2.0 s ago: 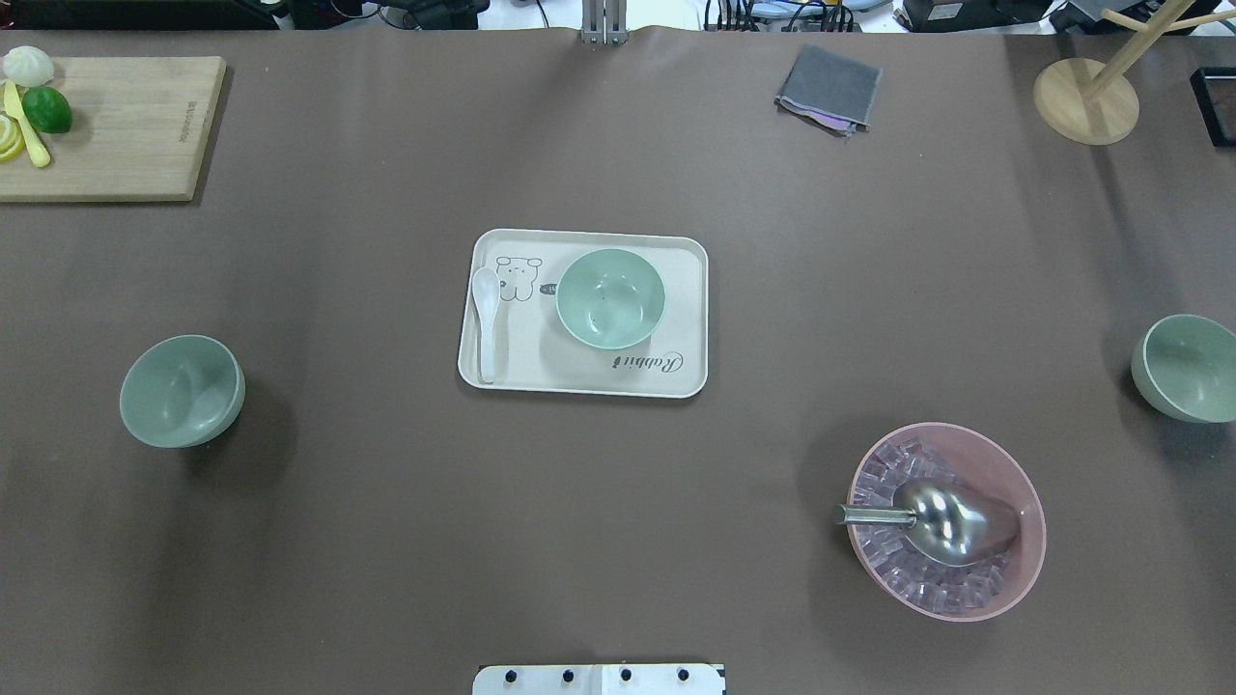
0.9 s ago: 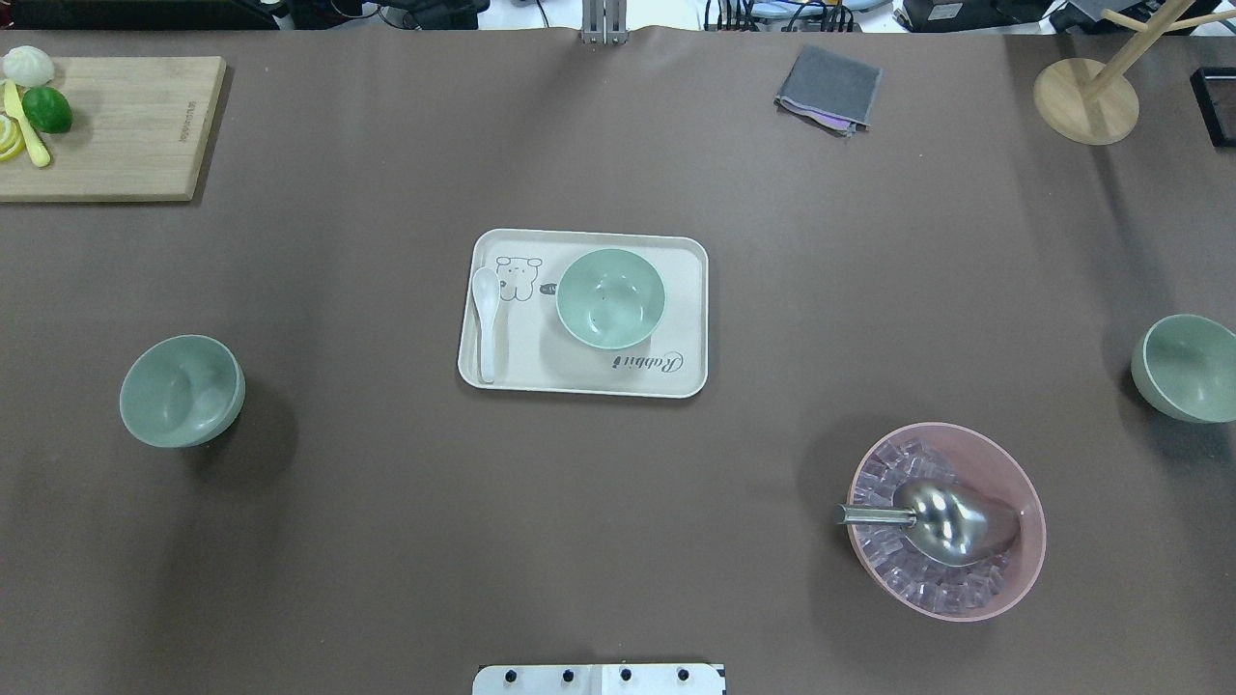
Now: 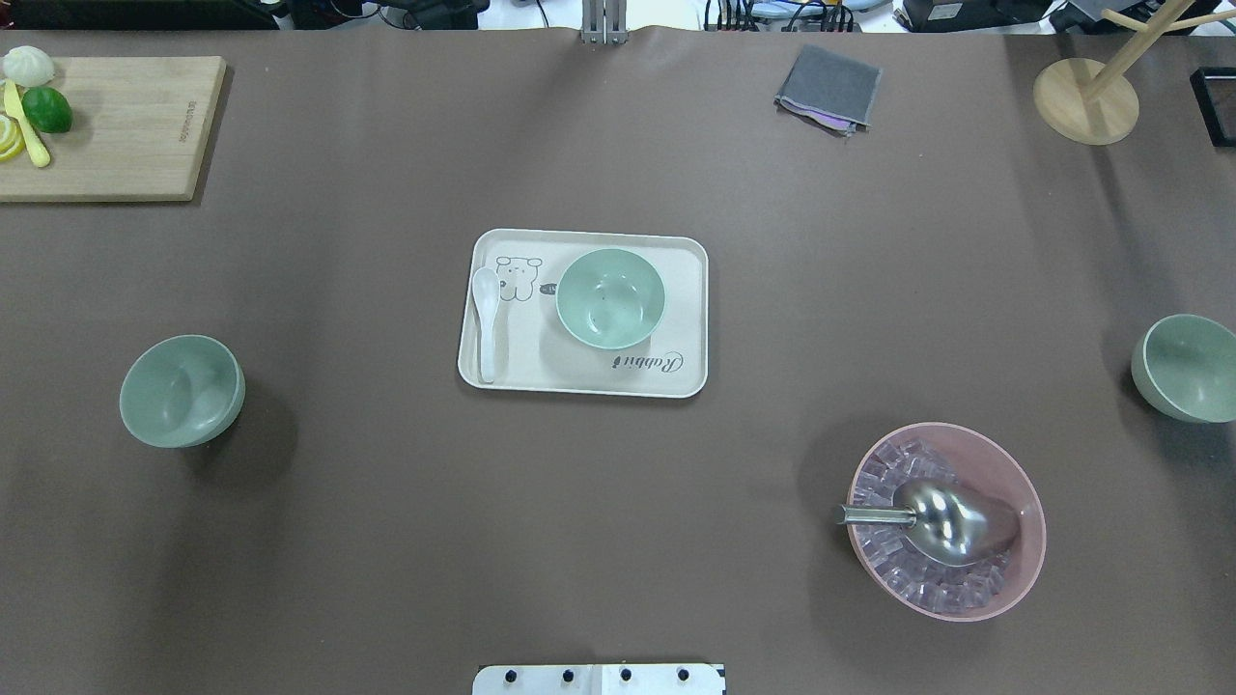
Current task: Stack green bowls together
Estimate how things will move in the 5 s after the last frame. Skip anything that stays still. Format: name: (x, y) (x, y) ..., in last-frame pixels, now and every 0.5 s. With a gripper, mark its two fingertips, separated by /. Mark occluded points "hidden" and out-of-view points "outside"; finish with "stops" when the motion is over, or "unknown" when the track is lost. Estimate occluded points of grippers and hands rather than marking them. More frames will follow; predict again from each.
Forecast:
light green bowl: (1188, 369) (1188, 369) (1188, 369) (1188, 369) (1188, 369) (1183, 366) (1172, 359) (1052, 252) (854, 222) (700, 244) (624, 265)
robot's left gripper: outside outside outside outside outside outside outside outside outside outside/(39, 311) (11, 326)/(80, 319)
robot's right gripper: outside outside outside (1234, 347)/outside (1223, 364)/outside (1228, 367)/outside (1214, 351)/(1216, 351) (1098, 251)/(1100, 252) (893, 236)/(896, 237) (746, 262)/(749, 263) (678, 280)/(681, 280)

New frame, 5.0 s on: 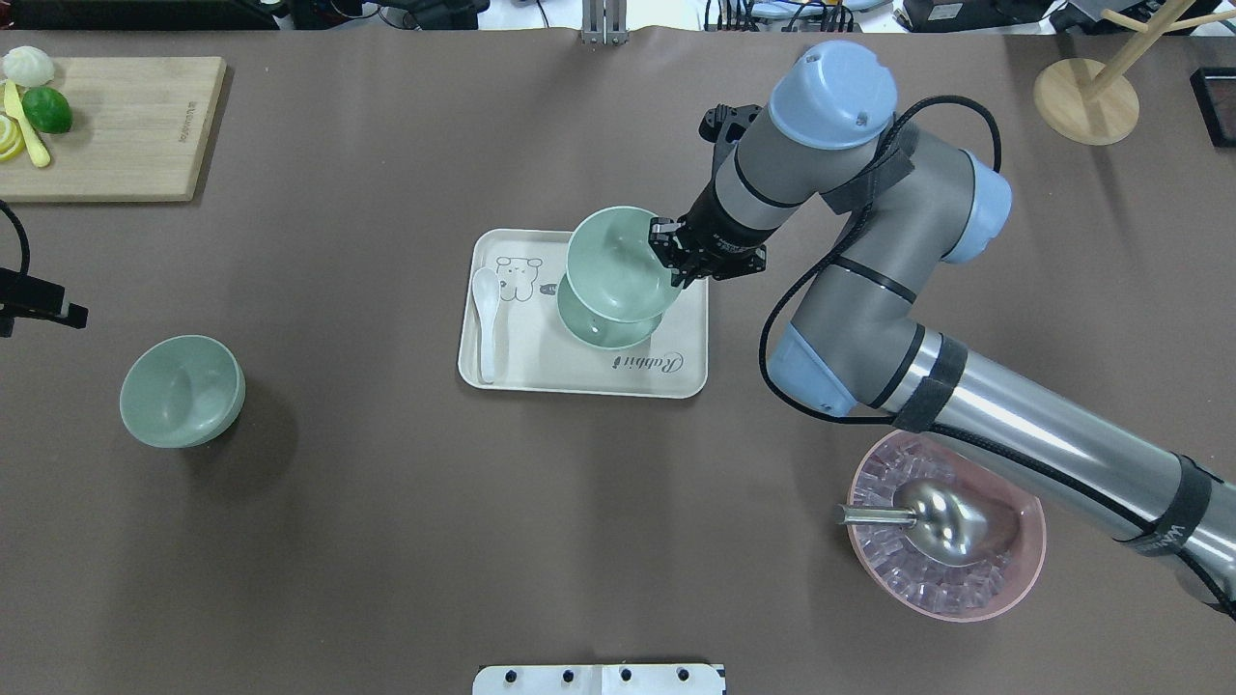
light green bowl: (624, 265) (609, 278) (610, 291) stops
light green bowl: (182, 392) (182, 392) (182, 392) (182, 392) (185, 392) (281, 336) (452, 272) (582, 277) (612, 280) stops
robot's left gripper: (11, 326)/(80, 319) (12, 326)/(82, 319) (32, 348)/(102, 342) (96, 390)/(161, 387) (127, 399)/(147, 398) (199, 370)/(202, 369) (393, 293)/(396, 292) (527, 297)/(530, 296) (551, 299)/(554, 298) (563, 290)/(566, 289) (540, 282)/(580, 269)
robot's right gripper: (678, 280)/(681, 280) (660, 288)/(663, 289) (648, 284)/(663, 288) (632, 248)/(697, 268) (650, 240)/(720, 262) (735, 236)/(803, 257) (912, 236)/(977, 247) (1026, 246)/(1090, 248) stops

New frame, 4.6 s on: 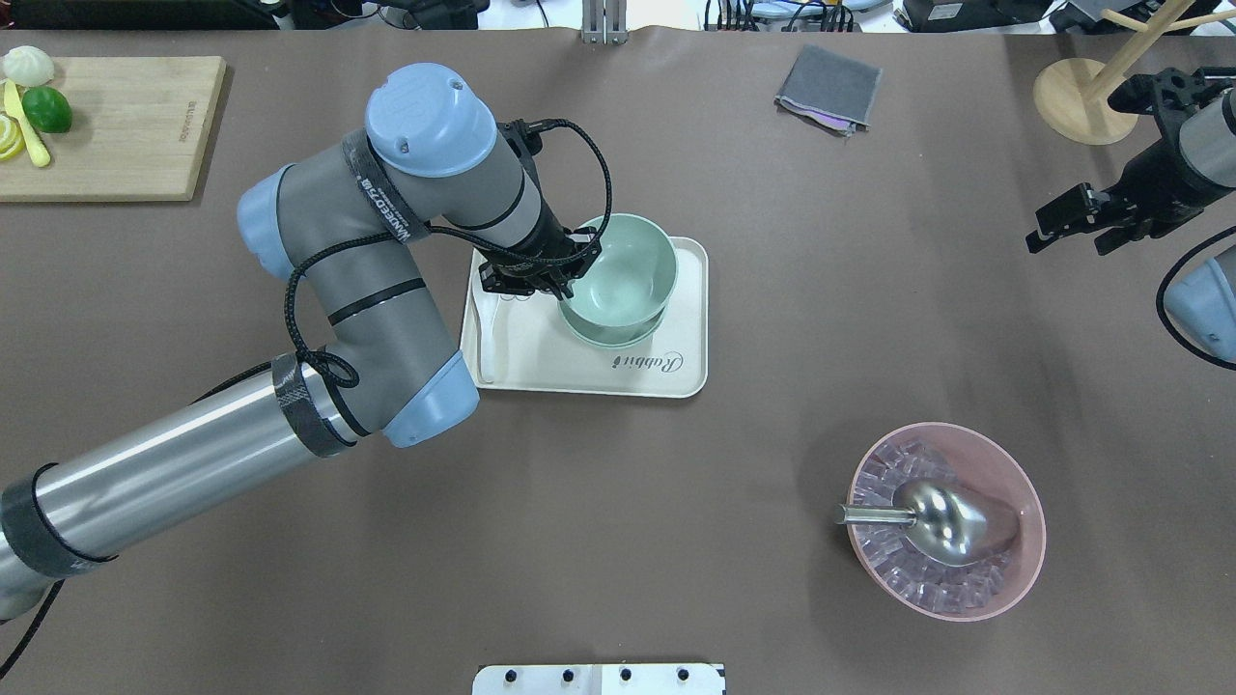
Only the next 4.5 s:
robot's left gripper: (562, 288)/(566, 287) (532, 282)/(581, 265) (331, 269)/(407, 257) (64, 245)/(151, 261) outside outside outside outside stops
robot's right gripper: (1032, 246)/(1096, 248) (1033, 244)/(1097, 246) (1071, 236)/(1136, 237) (1200, 243)/outside outside outside outside stops

